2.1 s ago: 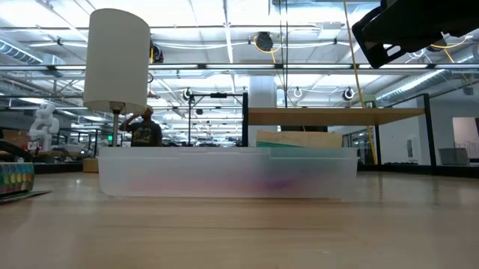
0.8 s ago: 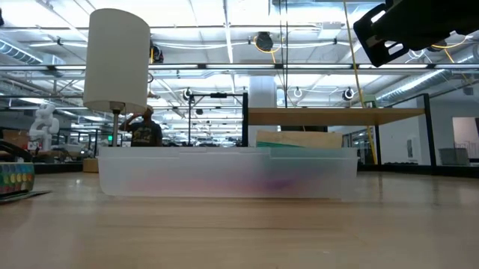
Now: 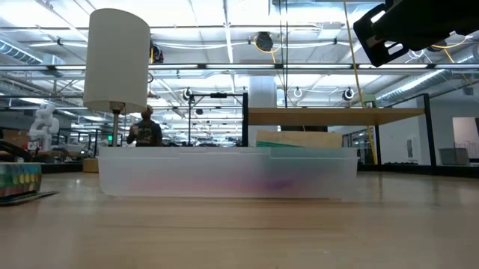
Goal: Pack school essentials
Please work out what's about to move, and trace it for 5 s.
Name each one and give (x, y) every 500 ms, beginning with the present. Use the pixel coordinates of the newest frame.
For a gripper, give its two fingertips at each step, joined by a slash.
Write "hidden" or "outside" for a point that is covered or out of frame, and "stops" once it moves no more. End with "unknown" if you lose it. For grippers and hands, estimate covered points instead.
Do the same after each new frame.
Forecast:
yellow and green marker box: (15, 182) (14, 175) (14, 169) (13, 163) (29, 59) (119, 41) (204, 60) (187, 115) (180, 141) (183, 164) (183, 164)
left gripper: outside outside outside outside outside (81, 49)/(126, 66) (157, 69)/(182, 80) (144, 127)/(169, 129) (135, 152)/(162, 150) (150, 143)/(179, 141) (183, 58)/(186, 58)

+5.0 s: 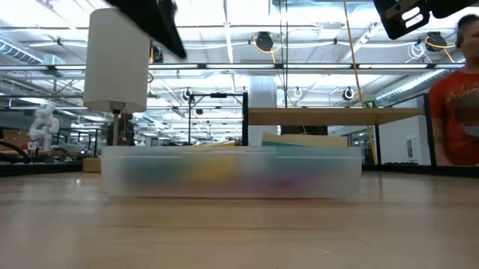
left gripper: (183, 58)/(186, 58) (174, 44)/(177, 42) (165, 47)/(167, 44) (155, 70)/(157, 67) (143, 80)/(146, 76) (131, 79)/(133, 76) (122, 77)/(124, 74) (117, 74)/(119, 70) (114, 71)/(115, 68) stops
right gripper: outside outside (301, 19)/(300, 15) (311, 49)/(309, 45) (335, 65)/(334, 61) (355, 60)/(353, 56) (362, 52)/(361, 49) (369, 51)/(367, 47) (375, 52)/(374, 48) (383, 51)/(382, 47) (378, 60)/(377, 56)

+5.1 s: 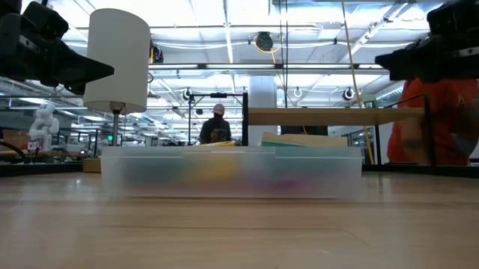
left gripper: (112, 73)/(114, 69) (112, 73)/(114, 69) (112, 75)/(114, 71) (106, 58)/(107, 54) (109, 58)/(110, 54) (111, 61)/(113, 58) (114, 65)/(115, 61) (116, 67)/(117, 64) (114, 65)/(115, 61) stops

